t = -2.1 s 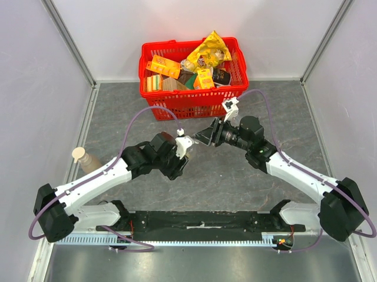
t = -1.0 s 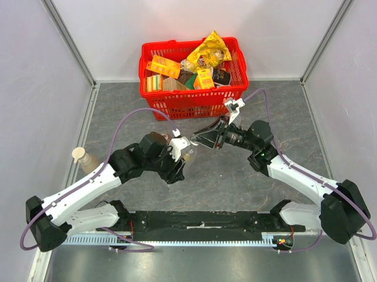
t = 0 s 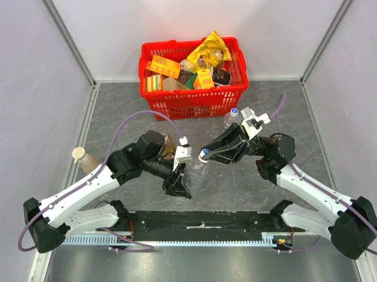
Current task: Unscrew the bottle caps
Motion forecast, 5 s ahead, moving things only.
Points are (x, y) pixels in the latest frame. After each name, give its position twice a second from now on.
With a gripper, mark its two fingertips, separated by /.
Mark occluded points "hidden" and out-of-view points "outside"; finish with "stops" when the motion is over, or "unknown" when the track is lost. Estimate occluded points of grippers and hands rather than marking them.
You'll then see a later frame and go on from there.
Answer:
clear unlabelled bottle: (195, 175) (192, 167) (190, 160) (189, 158) (189, 158) (188, 158) (188, 159) (192, 166) (195, 173) (194, 170) (190, 161)
white and blue bottle cap: (206, 153) (205, 149) (204, 144) (202, 143) (202, 143) (200, 142) (199, 142) (202, 147) (205, 152) (205, 150) (201, 144)
robot's left gripper: (193, 186)/(192, 196) (192, 185)/(192, 195) (185, 171)/(190, 181) (178, 170)/(185, 179) (178, 170)/(184, 178) (176, 170)/(183, 178) (176, 169)/(183, 177) (185, 177)/(189, 187) (192, 187)/(191, 197) (191, 183)/(192, 192) (182, 169)/(187, 178)
robot's right gripper: (202, 154)/(201, 148) (207, 154)/(205, 130) (199, 134)/(209, 123) (201, 130)/(211, 127) (197, 138)/(206, 137) (197, 139)/(200, 139) (196, 138)/(198, 137) (198, 142)/(198, 138) (204, 153)/(203, 146) (205, 150)/(204, 129) (197, 132)/(208, 126)

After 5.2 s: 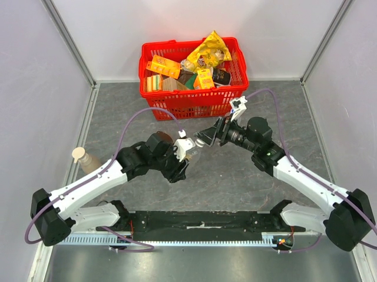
clear unlabelled bottle: (189, 158) (188, 157) (188, 157) (189, 157) (188, 155) (188, 150) (189, 149) (190, 148) (188, 149) stops
white and blue bottle cap: (200, 142) (200, 142) (200, 142) (204, 139) (211, 141) (216, 158) (216, 168) (215, 176) stops
robot's left gripper: (179, 168)/(185, 177) (178, 167)/(184, 176) (177, 167)/(183, 176) (179, 168)/(185, 176) (178, 165)/(184, 174) (182, 160)/(188, 170) (186, 159)/(191, 169) (185, 159)/(191, 169) (183, 159)/(189, 169) (183, 161)/(189, 171) (184, 162)/(189, 172)
robot's right gripper: (195, 133)/(205, 130) (195, 137)/(202, 135) (197, 139)/(200, 138) (205, 134)/(208, 133) (209, 140)/(212, 138) (213, 156)/(217, 155) (218, 164)/(227, 163) (214, 161)/(230, 158) (202, 155)/(213, 144) (196, 148)/(198, 130) (188, 142)/(187, 130)

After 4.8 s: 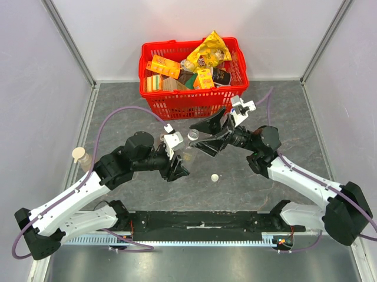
clear unlabelled bottle: (188, 151) (187, 152) (189, 156) (196, 152) (202, 147) (204, 150) stops
robot's left gripper: (184, 162)/(189, 172) (183, 164)/(188, 174) (176, 157)/(186, 174) (173, 155)/(184, 171) (173, 155)/(184, 171) (174, 157)/(185, 173) stops
robot's right gripper: (190, 142)/(190, 126) (186, 140)/(186, 135) (186, 142)/(187, 136) (195, 133)/(199, 128) (199, 130)/(204, 126) (201, 135)/(206, 132) (198, 141)/(212, 132) (199, 140)/(216, 129) (208, 117)/(228, 112) (222, 107)/(242, 108) (229, 111)/(244, 113)

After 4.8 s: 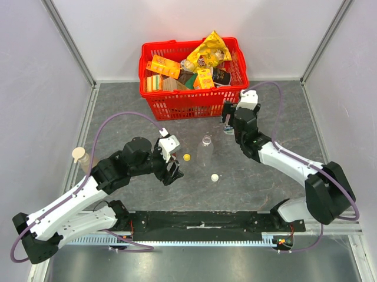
labelled water bottle with blue cap: (232, 122) (232, 122) (237, 120) (238, 123) (238, 127) (235, 131) (225, 134) (215, 138) (200, 142) (189, 142) (181, 143)
robot's left gripper: (174, 159)/(183, 174) (174, 160)/(184, 174) (174, 159)/(184, 173) (186, 144)/(197, 160) (212, 129)/(220, 149) (228, 131)/(236, 152) (231, 130)/(238, 145) (223, 138)/(229, 153) (187, 143)/(195, 158) (171, 145)/(181, 158) (169, 145)/(179, 158)
robot's right gripper: (226, 109)/(246, 110) (234, 111)/(240, 112) (242, 106)/(249, 107) (250, 109)/(256, 108) (245, 111)/(251, 110) (243, 112)/(248, 111) (241, 112)/(246, 111) (233, 113)/(247, 108) (214, 115)/(229, 109) (198, 119)/(204, 114) (192, 123)/(195, 119)

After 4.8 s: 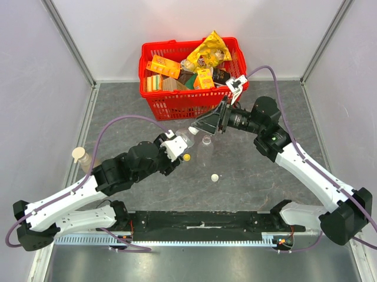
labelled water bottle with blue cap: (181, 143) (180, 143) (180, 143) (180, 145) (180, 146) (187, 158) (193, 170) (196, 176) (195, 165) (189, 149) (186, 146)
robot's left gripper: (170, 145)/(180, 158) (169, 145)/(179, 158) (168, 145)/(178, 158) (168, 145)/(178, 158) (171, 149)/(180, 162) (182, 158)/(187, 174) (192, 174)/(192, 191) (198, 181)/(195, 198) (194, 166)/(196, 183) (180, 148)/(188, 162) (178, 147)/(186, 160)
robot's right gripper: (192, 123)/(196, 118) (191, 125)/(194, 121) (191, 128)/(192, 126) (191, 128)/(192, 127) (192, 131)/(193, 129) (199, 140)/(199, 136) (206, 155)/(204, 149) (208, 161)/(206, 155) (204, 156)/(202, 132) (200, 134)/(206, 118) (191, 125)/(200, 118)

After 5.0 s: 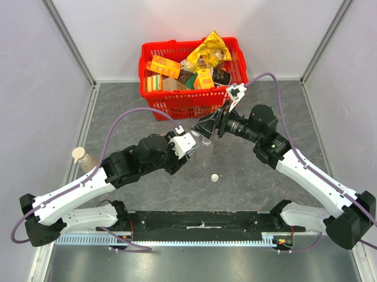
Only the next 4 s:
labelled water bottle with blue cap: (186, 146) (185, 145) (184, 146) (188, 155) (192, 165) (195, 175) (193, 165) (188, 151) (183, 143)
robot's left gripper: (177, 147)/(186, 160) (178, 147)/(186, 160) (178, 148)/(186, 161) (185, 158)/(190, 173) (192, 173)/(192, 190) (195, 175)/(193, 193) (192, 169)/(193, 186) (181, 147)/(188, 162) (175, 142)/(184, 156)
robot's right gripper: (191, 125)/(199, 119) (190, 128)/(194, 125) (190, 129)/(193, 126) (192, 140)/(193, 134) (201, 160)/(198, 151) (205, 167)/(198, 143) (205, 147)/(206, 122) (194, 128)/(204, 116) (191, 127)/(197, 121)

